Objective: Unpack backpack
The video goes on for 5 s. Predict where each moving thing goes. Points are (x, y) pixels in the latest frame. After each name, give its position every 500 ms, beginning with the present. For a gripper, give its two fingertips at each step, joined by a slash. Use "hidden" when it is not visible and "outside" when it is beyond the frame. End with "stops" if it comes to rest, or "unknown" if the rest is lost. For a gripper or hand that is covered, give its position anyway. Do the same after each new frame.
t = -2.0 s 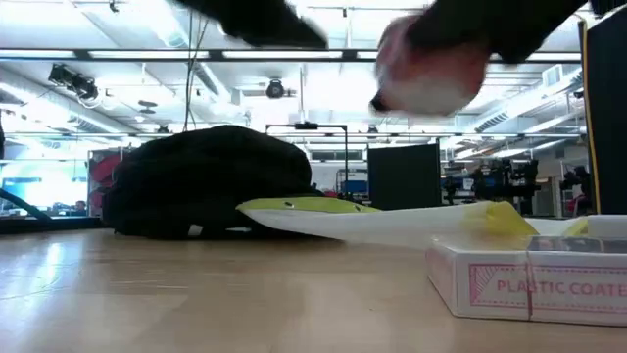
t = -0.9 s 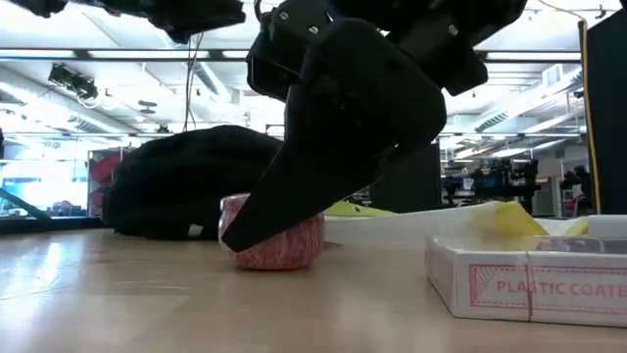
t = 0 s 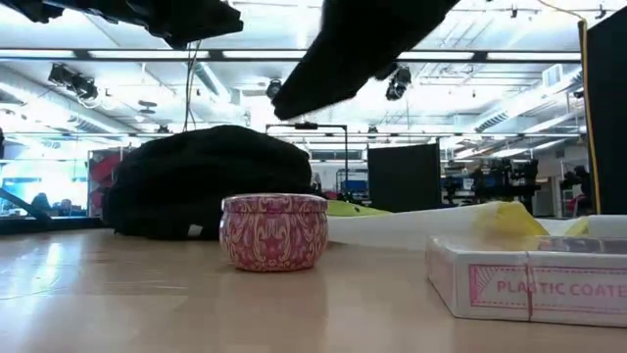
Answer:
white mesh pouch with yellow trim: (416, 225) (416, 225) (416, 225) (416, 225) (416, 225) (416, 225) (416, 225) (412, 224) (380, 218) (321, 202) (304, 205)
black backpack: (212, 182) (212, 182) (212, 182) (212, 182) (212, 182) (212, 182) (212, 182) (212, 182) (209, 182) (197, 182) (191, 182)
left gripper: (242, 26)/(239, 15) (245, 29)/(242, 18) (253, 40)/(249, 28) (261, 50)/(257, 39) (279, 66)/(277, 56) (304, 85)/(304, 77) (328, 104)/(331, 97) (335, 116)/(339, 109) (335, 116)/(340, 109) (323, 121)/(328, 115) (272, 128)/(278, 121)
right gripper: (277, 115)/(273, 101) (351, 83)/(347, 68) (374, 83)/(371, 68) (398, 83)/(396, 68) (415, 87)/(413, 73) (428, 94)/(426, 82) (441, 101)/(439, 91) (476, 152)/(473, 146) (510, 241)/(489, 233) (416, 223)/(407, 214) (415, 222)/(405, 214)

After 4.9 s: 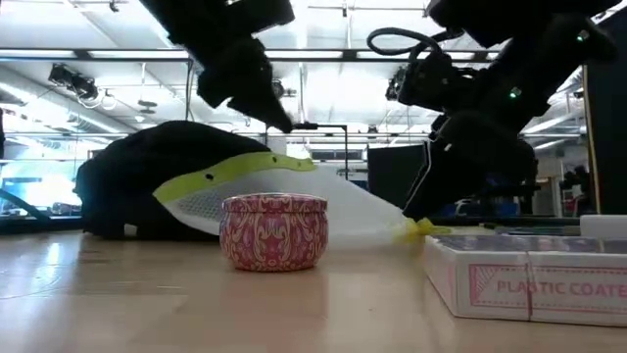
white mesh pouch with yellow trim: (304, 204) (305, 210) (306, 212) (306, 212) (307, 212) (312, 213) (329, 202) (338, 191) (328, 199) (325, 203) (315, 199)
left gripper: (287, 132)/(292, 126) (209, 111)/(220, 100) (156, 174)/(173, 154) (159, 195)/(179, 179) (171, 199)/(192, 183) (189, 201)/(201, 190) (209, 152)/(217, 145) (236, 101)/(244, 94) (251, 103)/(258, 96) (227, 147)/(235, 141) (201, 132)/(210, 127)
right gripper: (412, 221)/(403, 213) (423, 226)/(415, 218) (418, 223)/(410, 215) (416, 222)/(409, 214) (416, 222)/(409, 214) (418, 223)/(410, 215) (414, 221)/(407, 213) (408, 217)/(401, 207) (402, 210)/(395, 203) (398, 207)/(391, 200) (391, 204)/(384, 197)

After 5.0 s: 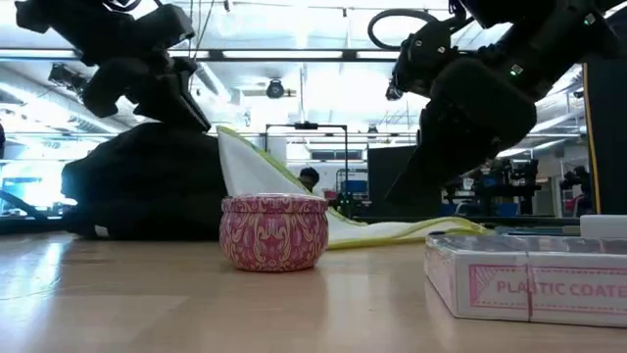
white mesh pouch with yellow trim: (315, 199) (315, 199) (315, 199) (317, 199) (321, 200) (312, 195) (306, 187) (300, 184) stops
left gripper: (201, 132)/(210, 127) (226, 121)/(243, 113) (247, 111)/(270, 102) (250, 110)/(271, 102) (252, 106)/(273, 99) (254, 103)/(275, 96) (258, 98)/(279, 93) (258, 98)/(279, 93) (255, 128)/(275, 123) (280, 140)/(292, 132) (297, 150)/(303, 142)
right gripper: (391, 204)/(384, 197) (404, 220)/(395, 207) (416, 235)/(405, 217) (422, 240)/(411, 223) (430, 239)/(422, 223) (410, 223)/(405, 216) (378, 213)/(372, 207) (362, 203)/(357, 195) (350, 195)/(344, 187) (342, 185)/(336, 177) (335, 176)/(330, 170)

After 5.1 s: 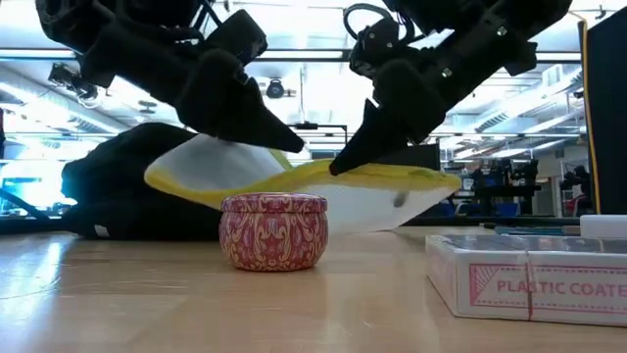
white mesh pouch with yellow trim: (298, 182) (298, 182) (302, 190) (302, 186) (302, 184) (301, 190) (298, 196) (325, 175) (358, 153) (356, 155) (354, 157)
left gripper: (298, 152)/(304, 143) (300, 162)/(306, 155) (303, 199)/(309, 193) (302, 186)/(310, 179) (306, 169)/(312, 162) (278, 187)/(286, 181) (260, 199)/(267, 193) (316, 145)/(323, 138) (341, 112)/(347, 104) (344, 103)/(350, 96) (347, 95)/(353, 88)
right gripper: (334, 176)/(329, 169) (334, 175)/(329, 168) (335, 176)/(329, 169) (337, 177)/(331, 171) (338, 177)/(332, 171) (334, 171)/(328, 164) (333, 171)/(327, 164) (344, 74)/(340, 63) (371, 95)/(377, 74) (368, 105)/(374, 82) (364, 116)/(371, 91)

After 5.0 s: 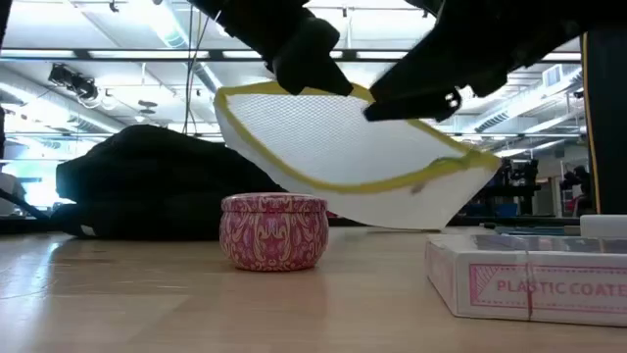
pink patterned round tin: (273, 232) (273, 232) (273, 232) (279, 227) (305, 199) (344, 139) (354, 150) (362, 158) (363, 164) stops
white mesh pouch with yellow trim: (354, 157) (351, 160) (349, 162) (347, 165) (346, 166) (348, 167) (355, 177) (360, 184) (361, 187) (362, 188) (366, 185)
left gripper: (347, 95)/(353, 88) (343, 101)/(349, 95) (340, 108)/(346, 101) (337, 113)/(343, 106) (335, 114)/(341, 107) (338, 112)/(344, 105) (353, 90)/(359, 83) (341, 95)/(347, 88) (260, 96)/(271, 88) (242, 127)/(258, 110) (263, 142)/(277, 125)
right gripper: (364, 116)/(371, 91) (326, 163)/(338, 140) (288, 211)/(306, 189) (264, 243)/(284, 222) (294, 213)/(311, 196) (330, 152)/(341, 140) (336, 161)/(359, 151) (340, 170)/(371, 159) (342, 175)/(373, 164) stops

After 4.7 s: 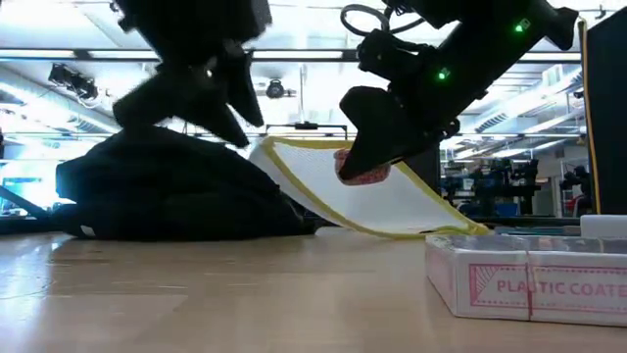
pink patterned round tin: (362, 167) (362, 166) (361, 165) (361, 158) (366, 204) (370, 222) (373, 223) (376, 222) (383, 220) (390, 221) (376, 207)
white mesh pouch with yellow trim: (362, 188) (369, 183) (376, 178) (348, 160) (328, 157) (334, 165) (337, 168) (339, 168) (342, 168) (353, 173) (348, 163)
left gripper: (245, 146)/(262, 125) (275, 140)/(288, 125) (305, 134)/(314, 125) (341, 93)/(349, 84) (338, 85)/(351, 75) (332, 94)/(344, 82) (329, 100)/(343, 89) (329, 100)/(343, 89) (328, 101)/(341, 90) (317, 105)/(328, 95) (295, 92)/(306, 83)
right gripper: (341, 177)/(373, 167) (345, 175)/(378, 166) (349, 173)/(382, 166) (350, 160)/(383, 159) (358, 199)/(381, 189) (379, 190)/(393, 182) (453, 225)/(438, 199) (460, 238)/(444, 222) (463, 240)/(453, 232) (468, 208)/(461, 201) (452, 143)/(445, 136)

